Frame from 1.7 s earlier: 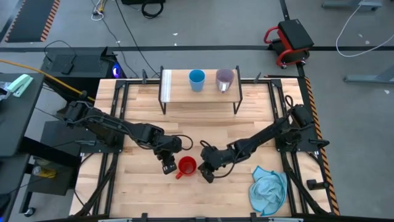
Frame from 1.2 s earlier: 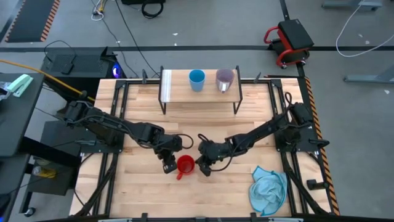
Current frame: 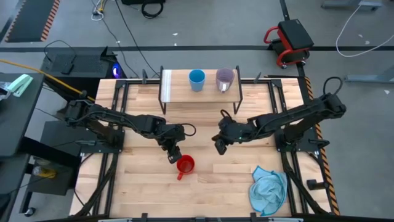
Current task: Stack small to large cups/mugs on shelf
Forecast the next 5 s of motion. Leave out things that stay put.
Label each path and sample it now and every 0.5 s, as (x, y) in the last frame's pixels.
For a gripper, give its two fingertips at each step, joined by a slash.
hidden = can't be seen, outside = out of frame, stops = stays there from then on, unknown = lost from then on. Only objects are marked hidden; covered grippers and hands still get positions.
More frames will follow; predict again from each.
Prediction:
robot's left gripper: (178, 153)/(179, 156) (178, 153)/(180, 156) (178, 151)/(180, 154) (178, 155)/(180, 158) (179, 153)/(181, 156) (183, 158)/(183, 161) (182, 153)/(184, 156) (181, 157)/(182, 160) (182, 157)/(184, 160) stops
robot's right gripper: (211, 140)/(212, 139) (221, 145)/(222, 143) (224, 143)/(225, 142) (223, 145)/(224, 144) stops

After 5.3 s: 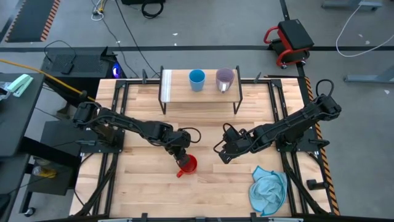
red mug: (188, 165) (188, 165) (188, 165) (188, 165) (188, 165) (183, 140) (177, 108) (174, 89) (172, 84) stops
robot's left gripper: (184, 155)/(185, 156) (184, 154)/(185, 157) (182, 153)/(184, 156) (183, 156)/(185, 158) (185, 155)/(185, 155) (180, 135)/(180, 135) (171, 100)/(171, 100) (167, 78)/(167, 78) stops
robot's right gripper: (223, 147)/(224, 146) (223, 147)/(224, 146) (222, 148)/(224, 146) (220, 149)/(222, 147) (220, 149)/(221, 148) (220, 148)/(221, 148) (221, 148)/(221, 147) (225, 139)/(226, 139) stops

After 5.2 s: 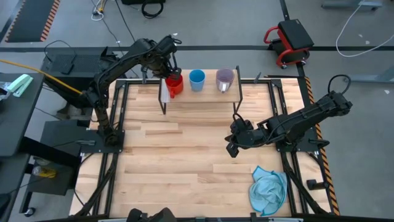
robot's left gripper: (166, 78)/(167, 78) (166, 78)/(167, 78) (166, 78)/(167, 78) (166, 77)/(168, 78) (165, 73)/(169, 74) (155, 73)/(158, 75) (128, 73)/(131, 75) (138, 89)/(141, 91) (144, 99)/(145, 102) (145, 105)/(145, 107) (134, 99)/(134, 102)
robot's right gripper: (225, 139)/(226, 139) (225, 139)/(226, 139) (225, 139)/(226, 139) (225, 139)/(226, 139) (226, 139)/(226, 139) (226, 139)/(227, 139) (228, 138)/(229, 138) (235, 128)/(236, 128) (253, 118)/(253, 118) (268, 115)/(268, 115) (287, 103)/(287, 103)

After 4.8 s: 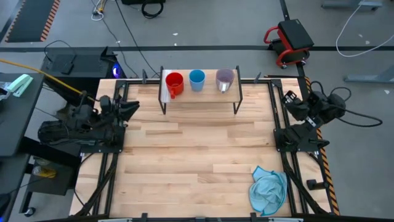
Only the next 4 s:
robot's left gripper: (140, 102)/(140, 105) (130, 97)/(130, 100) (146, 108)/(146, 110) (150, 111)/(151, 114) stops
robot's right gripper: (284, 105)/(284, 105) (287, 104)/(286, 103) (267, 120)/(267, 120) (255, 131)/(255, 131) (249, 138)/(249, 138) stops

